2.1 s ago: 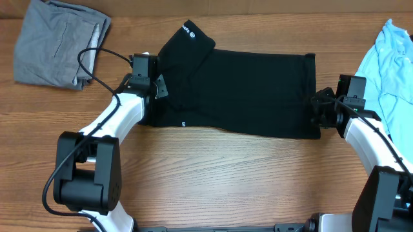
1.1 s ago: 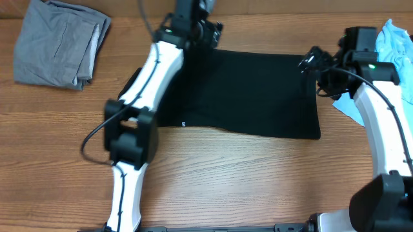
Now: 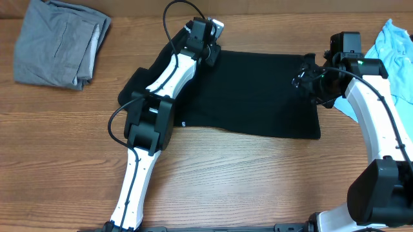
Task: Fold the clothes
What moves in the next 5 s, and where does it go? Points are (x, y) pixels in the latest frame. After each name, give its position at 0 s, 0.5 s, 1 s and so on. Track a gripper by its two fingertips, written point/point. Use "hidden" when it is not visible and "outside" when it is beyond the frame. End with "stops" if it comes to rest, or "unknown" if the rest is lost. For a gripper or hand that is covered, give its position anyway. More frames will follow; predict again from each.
black t-shirt with white logo: (225, 90) (225, 90) (225, 90) (225, 90) (225, 90) (226, 89) (229, 94) (229, 102) stops
robot's left gripper: (204, 43)/(213, 48) (205, 41)/(206, 42) (205, 42)/(206, 42) (205, 42)/(206, 42) (205, 42)/(205, 42) (203, 40)/(203, 40) (185, 52)/(186, 52) (172, 89)/(172, 89) (167, 101)/(167, 101) (153, 110)/(168, 111) (138, 109)/(169, 111)
robot's right gripper: (293, 82)/(314, 96) (297, 57)/(316, 68) (299, 54)/(318, 59) (302, 56)/(320, 61) (307, 61)/(311, 62) (316, 55)/(316, 55) (322, 73)/(322, 73) (320, 84)/(321, 84) (319, 88)/(319, 88) (306, 90)/(336, 102) (316, 86)/(342, 99)

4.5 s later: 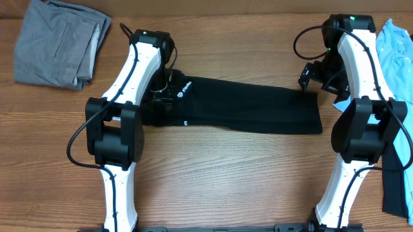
black t-shirt with white logo: (227, 104) (227, 104) (226, 104) (230, 103) (239, 102) (226, 102) (221, 102) (221, 102) (222, 102) (227, 101) (231, 101)
robot's left gripper: (153, 110)/(168, 111) (138, 109)/(169, 111) (133, 108)/(164, 109) (134, 107)/(164, 109) (134, 107)/(164, 108) (134, 107)/(164, 108) (134, 107)/(164, 108) (134, 107)/(164, 108) (134, 107)/(164, 108) (134, 107)/(164, 108) (144, 98)/(172, 96)
robot's right gripper: (306, 90)/(336, 102) (316, 86)/(342, 99) (299, 101)/(319, 114) (305, 116)/(305, 116) (329, 98)/(330, 98) (280, 97)/(280, 98) (255, 101)/(275, 106) (294, 86)/(320, 98) (270, 105)/(288, 114) (285, 113)/(286, 113) (284, 102)/(309, 115)

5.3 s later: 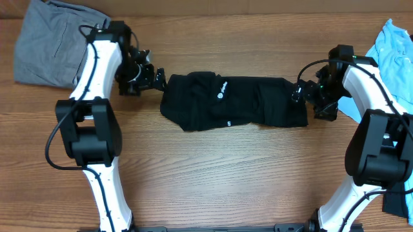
black t-shirt with white logo: (232, 101) (232, 101) (237, 100) (223, 98) (211, 97) (203, 95) (213, 96) (218, 96) stops
robot's left gripper: (142, 94)/(167, 90) (162, 102)/(180, 93) (186, 98)/(204, 92) (194, 97)/(194, 97) (150, 82)/(150, 82) (177, 79)/(177, 79) (218, 84)/(218, 84) (234, 84)/(242, 87) (226, 83)/(242, 89) (140, 65)/(160, 60) (141, 71)/(163, 65)
robot's right gripper: (289, 103)/(315, 116) (290, 103)/(315, 117) (290, 103)/(316, 117) (290, 104)/(315, 117) (289, 103)/(314, 116) (272, 99)/(297, 110) (267, 100)/(292, 111) (263, 100)/(287, 111) (286, 93)/(308, 109) (248, 78)/(271, 85) (238, 86)/(249, 86)

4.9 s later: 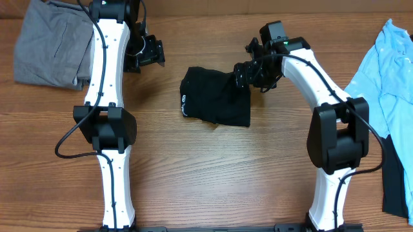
black t-shirt with white logo: (217, 96) (221, 96) (223, 96) (223, 96) (224, 96) (225, 97) (231, 99) (236, 101) (236, 101) (239, 101) (241, 101)
robot's left gripper: (141, 71)/(163, 65) (140, 71)/(164, 65) (141, 72)/(165, 65) (141, 72)/(165, 65) (141, 71)/(165, 65) (140, 71)/(165, 65) (140, 71)/(166, 65) (140, 71)/(166, 65) (140, 71)/(166, 65) (147, 71)/(175, 65) (203, 93)/(224, 90)
robot's right gripper: (233, 84)/(254, 85) (255, 86)/(256, 86) (272, 90)/(286, 91) (241, 101)/(262, 103) (255, 117)/(255, 117) (263, 119)/(263, 119) (294, 123)/(295, 123) (245, 84)/(251, 86) (238, 106)/(243, 108) (279, 107)/(284, 110) (294, 65)/(320, 79)

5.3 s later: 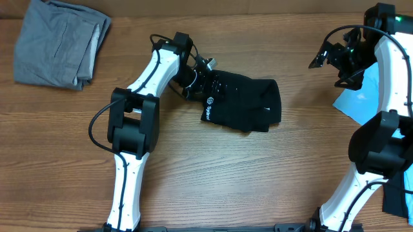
black t-shirt with white logo: (241, 101) (214, 86) (150, 48) (106, 27) (82, 29) (69, 32) (61, 39) (59, 39) stops
robot's left gripper: (209, 100)/(228, 96) (212, 95)/(214, 95) (132, 46)/(134, 46) (90, 20)/(93, 20) (50, 26)/(53, 26) (31, 37)/(35, 36) (6, 61)/(35, 48) (12, 16)/(49, 2) (87, 2)/outside (96, 1)/outside (96, 1)/outside
robot's right gripper: (309, 68)/(335, 84) (308, 69)/(334, 85) (308, 69)/(333, 86) (308, 70)/(333, 87) (308, 72)/(333, 89) (305, 75)/(331, 93) (292, 76)/(319, 91) (310, 63)/(340, 82) (319, 79)/(359, 99) (319, 84)/(361, 100) (342, 94)/(379, 111)

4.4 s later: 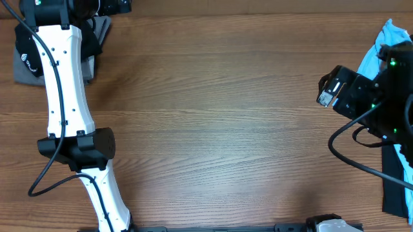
robot's left gripper: (96, 2)/outside (96, 2)/outside (96, 1)/outside (96, 1)/outside (96, 1)/outside (96, 1)/outside (97, 3)/outside (95, 69)/(133, 68) (101, 125)/(139, 125) (104, 134)/(140, 133) (106, 137)/(142, 137)
robot's right gripper: (321, 82)/(362, 101) (342, 88)/(380, 108) (322, 116)/(354, 125) (311, 125)/(340, 129) (307, 125)/(336, 129) (305, 127)/(333, 132) stops

